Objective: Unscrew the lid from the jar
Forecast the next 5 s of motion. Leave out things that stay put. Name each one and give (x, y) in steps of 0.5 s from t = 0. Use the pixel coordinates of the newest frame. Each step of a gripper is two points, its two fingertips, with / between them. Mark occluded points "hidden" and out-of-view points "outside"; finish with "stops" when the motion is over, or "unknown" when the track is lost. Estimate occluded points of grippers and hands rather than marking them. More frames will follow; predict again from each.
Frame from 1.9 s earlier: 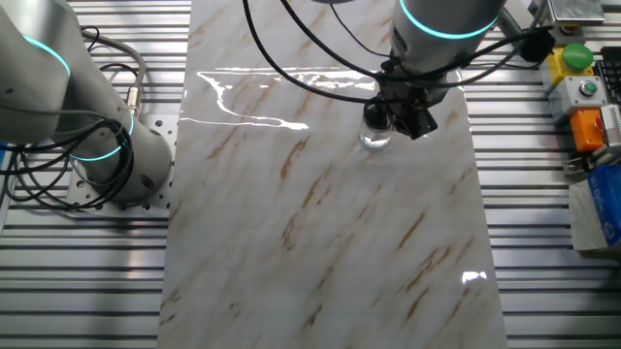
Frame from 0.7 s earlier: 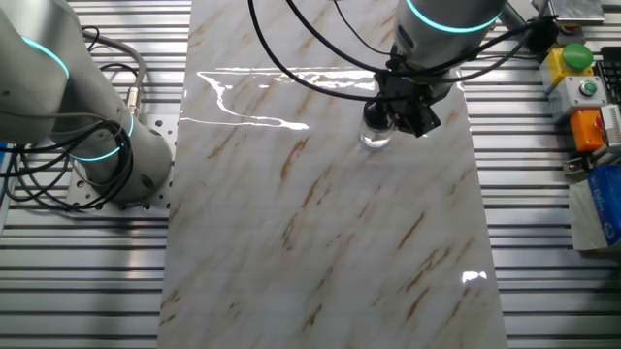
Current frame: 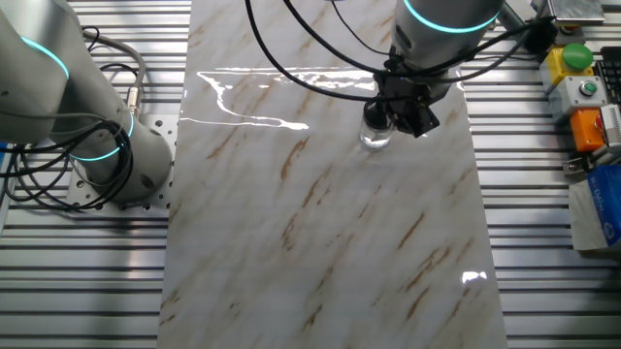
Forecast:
gripper: (395, 125)/(395, 125) (395, 125)/(395, 125) (384, 109)/(384, 109) (374, 98)/(374, 98) (379, 95)/(382, 99) (372, 81)/(392, 107) (375, 71)/(404, 110) (377, 72)/(405, 114) (378, 82)/(400, 116) (377, 86)/(398, 120) (374, 85)/(400, 122)

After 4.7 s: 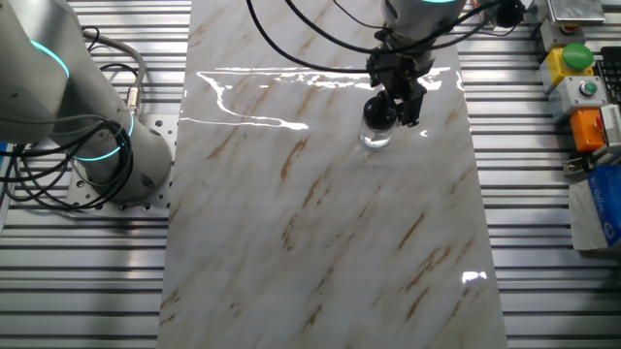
gripper: (376, 87)/(397, 121) (372, 84)/(400, 122) (369, 86)/(398, 122) (369, 89)/(397, 120) (369, 90)/(398, 120) (363, 87)/(398, 120) (358, 85)/(394, 121) (363, 91)/(392, 119) (366, 93)/(395, 122) (367, 97)/(396, 125) (369, 97)/(398, 125)

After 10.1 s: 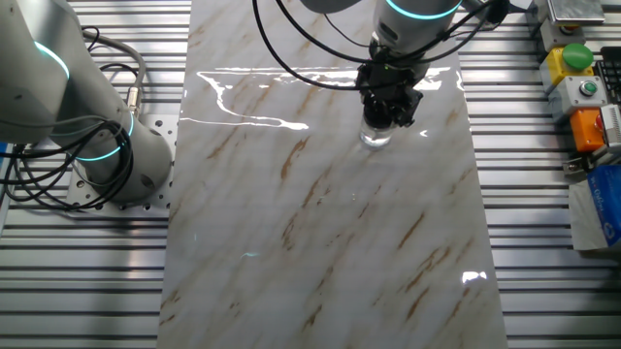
gripper: (368, 103)/(392, 123) (367, 104)/(392, 122) (366, 105)/(394, 121) (365, 107)/(394, 120) (364, 109)/(395, 118) (363, 111)/(395, 116) (362, 112)/(395, 115) (363, 114)/(395, 113) stops

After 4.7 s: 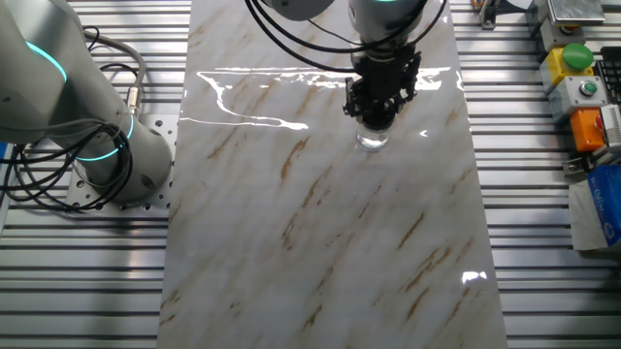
black jar lid: (377, 113) (379, 112) (381, 111) (383, 108) (385, 105) (387, 102) (389, 100) (390, 100) (387, 99) stops
gripper: (363, 119)/(395, 110) (364, 117)/(395, 110) (366, 117)/(398, 111) (368, 111)/(400, 106) (369, 107)/(402, 105) (370, 104)/(404, 104) (373, 101)/(406, 105) (373, 100)/(406, 106) (372, 98)/(404, 107) stops

